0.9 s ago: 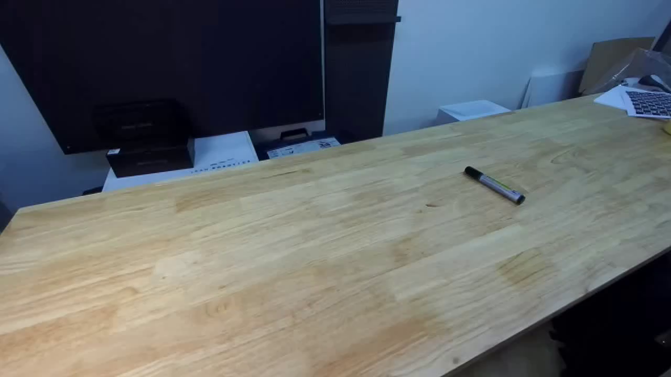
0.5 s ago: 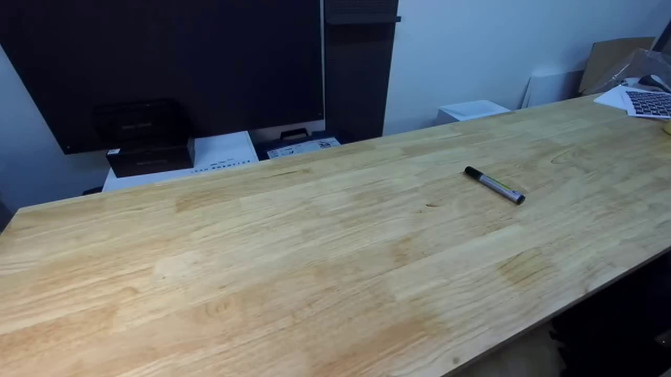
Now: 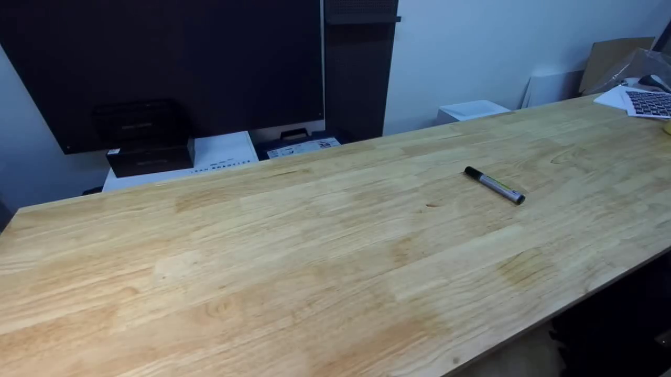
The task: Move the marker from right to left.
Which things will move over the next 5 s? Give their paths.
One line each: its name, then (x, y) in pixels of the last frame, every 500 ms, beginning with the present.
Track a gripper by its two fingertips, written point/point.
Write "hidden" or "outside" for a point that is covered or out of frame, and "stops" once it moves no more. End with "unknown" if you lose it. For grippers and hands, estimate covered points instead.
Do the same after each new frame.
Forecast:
gripper: outside outside (561, 66)/(524, 70) (547, 68)/(508, 75) (528, 115)/(490, 126) (522, 151)/(486, 160) (521, 167)/(488, 177) (506, 167)/(474, 178) (491, 178)/(463, 187) (494, 183)/(482, 186) (493, 182)/(486, 184)

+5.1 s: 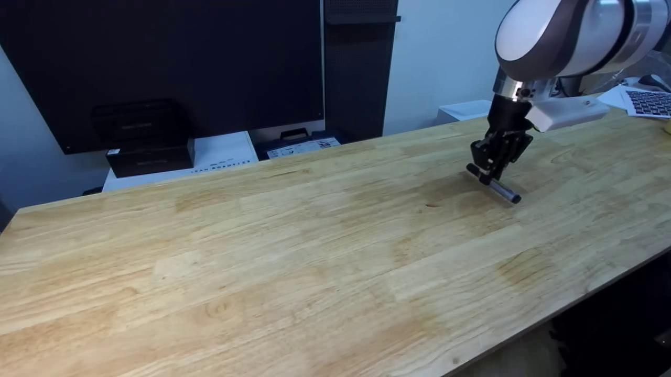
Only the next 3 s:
black-capped marker: (493, 183) (470, 161) (449, 173) (440, 193) (436, 197) stops
gripper: (492, 181)/(485, 183) (472, 156)/(465, 159) (445, 168)/(438, 171) (439, 191)/(431, 194) (436, 193)/(428, 196) (442, 185)/(417, 194) (445, 160)/(410, 170)

